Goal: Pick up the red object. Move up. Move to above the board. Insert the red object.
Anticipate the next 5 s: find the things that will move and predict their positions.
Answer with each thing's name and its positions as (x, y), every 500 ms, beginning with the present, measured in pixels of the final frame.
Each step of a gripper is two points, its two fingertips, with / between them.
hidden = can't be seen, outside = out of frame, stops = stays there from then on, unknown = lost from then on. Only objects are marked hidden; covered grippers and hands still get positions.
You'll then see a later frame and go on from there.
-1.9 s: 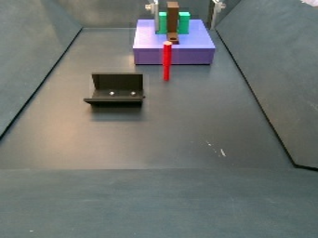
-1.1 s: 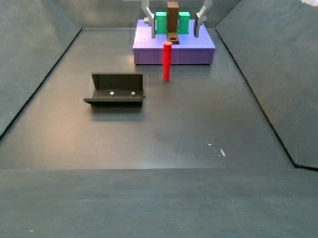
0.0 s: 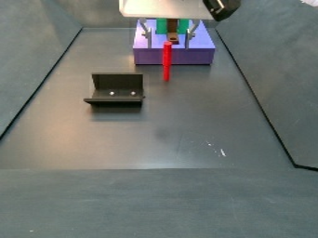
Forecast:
red peg: (167, 61) (167, 61) (165, 60) (165, 59) (166, 60) (168, 49) (169, 11) hidden hidden hidden hidden
gripper: (150, 46)/(184, 47) (150, 52)/(183, 54) (157, 50)/(172, 51) (156, 51)/(171, 52) (158, 51)/(173, 52) (158, 39)/(174, 40) outside outside outside outside outside

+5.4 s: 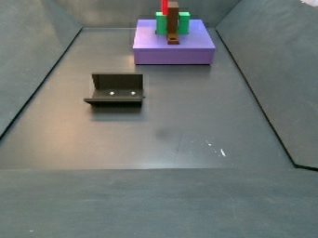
red peg: (165, 0) (167, 7) (169, 14) (171, 17) (172, 19) (175, 21) (175, 26) (175, 30) stops
gripper: outside outside (161, 4)/(175, 4) (164, 7)/(178, 7) (164, 10)/(178, 10) (168, 12)/(181, 12) (168, 21)/(181, 21) (167, 22)/(181, 22) (168, 21)/(181, 21) (168, 23)/(181, 23) (167, 24)/(181, 24)

